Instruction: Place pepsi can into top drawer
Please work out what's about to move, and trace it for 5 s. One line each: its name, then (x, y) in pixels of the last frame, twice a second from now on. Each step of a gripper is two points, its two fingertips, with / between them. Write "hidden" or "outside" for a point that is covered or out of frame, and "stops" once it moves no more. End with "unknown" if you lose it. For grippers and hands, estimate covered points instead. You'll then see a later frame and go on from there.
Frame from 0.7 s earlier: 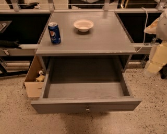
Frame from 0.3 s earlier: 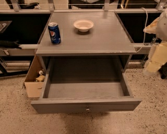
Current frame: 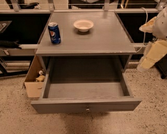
blue pepsi can: (55, 33) (55, 33) (55, 33) (55, 33) (55, 33) (55, 33) (55, 33) (55, 33) (55, 33) (54, 32) (53, 29)
robot gripper: (139, 69)/(139, 29) (114, 59)/(118, 25) (99, 52)/(105, 22) (88, 47)/(96, 20) (80, 44)/(88, 19) (72, 42)/(79, 19) (61, 40)/(69, 19) (52, 40)/(61, 20) (49, 37)/(56, 22) (48, 34)/(54, 23) (47, 32)/(53, 19)

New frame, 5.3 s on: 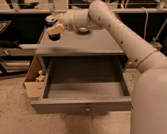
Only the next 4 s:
blue pepsi can: (53, 28) (52, 35) (53, 54) (55, 59) (59, 73) (62, 80) (64, 81) (65, 81) (65, 80)
robot gripper: (46, 31)/(52, 18) (46, 39)/(51, 25) (47, 59)/(51, 43) (49, 64)/(53, 48) (53, 77)/(58, 64) (56, 84)/(60, 71) (58, 85)/(63, 73) (60, 85)/(65, 71) (61, 89)/(68, 65)

